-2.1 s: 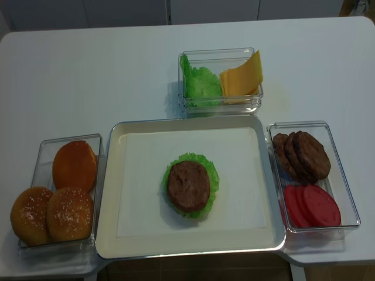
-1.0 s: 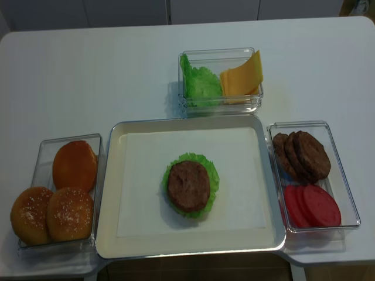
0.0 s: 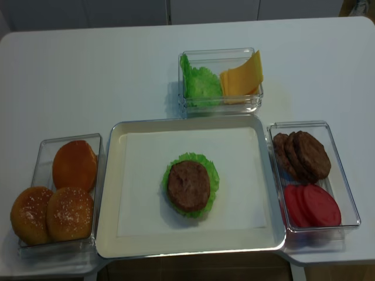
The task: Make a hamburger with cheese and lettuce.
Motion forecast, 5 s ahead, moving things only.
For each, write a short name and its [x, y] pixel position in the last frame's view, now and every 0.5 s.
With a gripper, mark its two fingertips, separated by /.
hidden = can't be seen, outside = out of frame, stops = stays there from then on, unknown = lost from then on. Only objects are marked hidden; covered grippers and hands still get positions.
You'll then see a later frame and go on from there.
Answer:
yellow cheese slice: [246, 77] [246, 77] [246, 77] [246, 77] [246, 77] [246, 77] [246, 77] [247, 73] [256, 56] [260, 41] [250, 62]
black robot gripper: outside outside [305, 57]/[323, 64] [279, 54]/[295, 62] [253, 52]/[267, 59] [254, 54]/[263, 59] [254, 55]/[259, 58] [255, 49]/[258, 51] [258, 29]/[262, 32] [260, 11]/[264, 13] [248, 31]/[251, 33]

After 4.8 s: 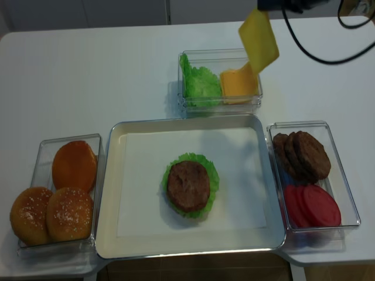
yellow cheese slice: [258, 40] [237, 95] [211, 142] [185, 172] [178, 191] [181, 197] [185, 191] [189, 186] stops
black robot gripper: [258, 8]/[261, 11] [233, 64]/[236, 67] [203, 112]/[207, 115] [174, 144]/[178, 147] [169, 163]/[173, 165] [177, 164]/[181, 167] [182, 163]/[185, 166] [183, 163]/[187, 166] [184, 165]/[191, 168] [185, 167]/[195, 170] [222, 148]/[234, 149]

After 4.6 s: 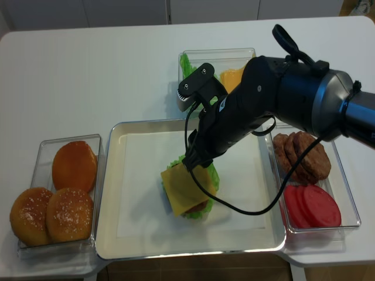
black robot gripper: [186, 167]/[196, 170] [237, 140]/[248, 141] [287, 113]/[300, 111] [333, 101]/[347, 97] [357, 157]/[368, 159] [366, 235]/[374, 242] [371, 275]/[374, 280] outside outside outside outside

